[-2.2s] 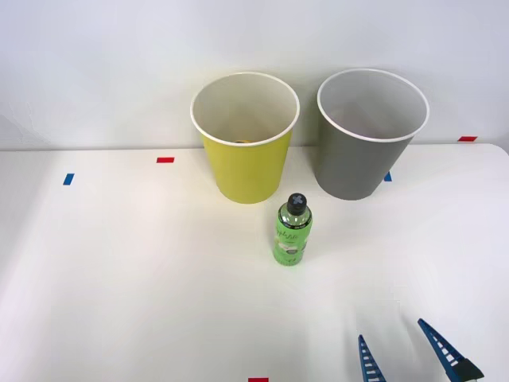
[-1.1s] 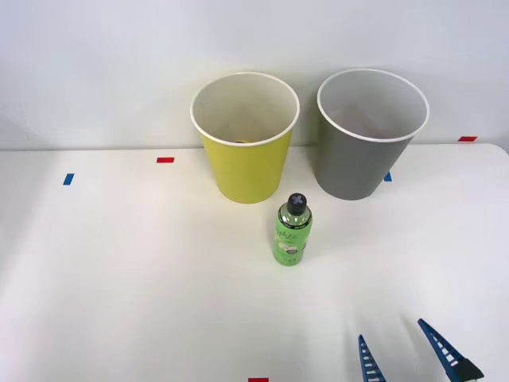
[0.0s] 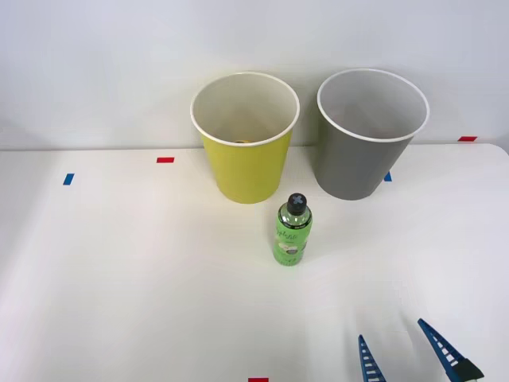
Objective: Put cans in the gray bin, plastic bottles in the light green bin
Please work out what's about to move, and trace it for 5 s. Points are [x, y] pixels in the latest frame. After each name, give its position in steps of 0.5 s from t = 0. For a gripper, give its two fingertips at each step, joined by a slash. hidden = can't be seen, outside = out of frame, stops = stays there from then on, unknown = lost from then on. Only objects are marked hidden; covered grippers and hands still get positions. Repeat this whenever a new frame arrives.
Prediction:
green plastic bottle with black cap: [293, 231] [293, 231] [293, 231] [293, 231] [293, 231] [293, 231] [292, 230] [293, 221] [297, 193] [298, 161] [262, 65]
robot's right gripper: [364, 339]/[419, 324] [361, 336]/[416, 317] [334, 318]/[385, 289] [296, 271]/[344, 249] [274, 243]/[321, 223] [261, 230]/[307, 211] [268, 214]/[298, 202] [282, 210]/[290, 207] [294, 194]/[303, 190] [283, 131]/[293, 128] [253, 39]/[264, 39]

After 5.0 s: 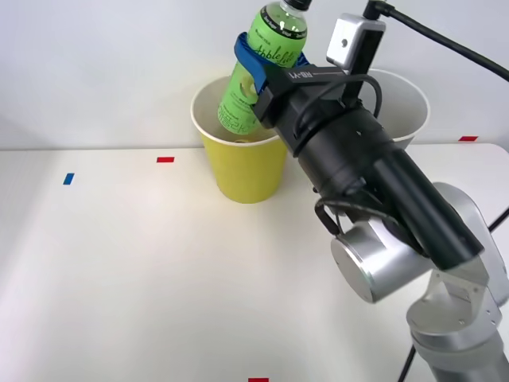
green plastic bottle with black cap: [262, 65] [241, 43] [234, 45] [237, 91] [236, 135] [230, 134] stops
robot's right gripper: [253, 39]/[264, 39] [228, 14]/[239, 15] [222, 25]/[232, 24] [207, 26]/[248, 22] [203, 26]/[261, 18] [264, 61]/[325, 55] [357, 154]/[414, 148] [388, 206]/[444, 206] [398, 227]/[457, 231] [394, 236]/[452, 238] [375, 261]/[430, 253]

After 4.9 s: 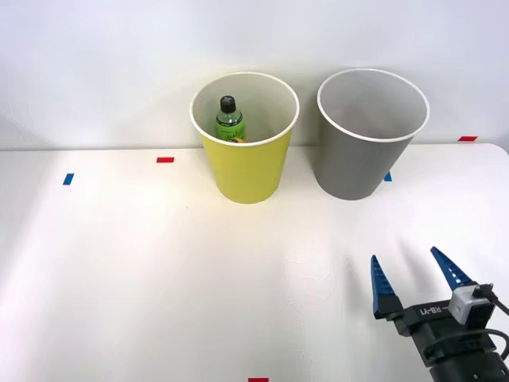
robot's right gripper: [377, 258]/[432, 251] [358, 284]/[410, 268] [358, 303]/[409, 288] [357, 311]/[407, 298] [363, 310]/[413, 298] stops

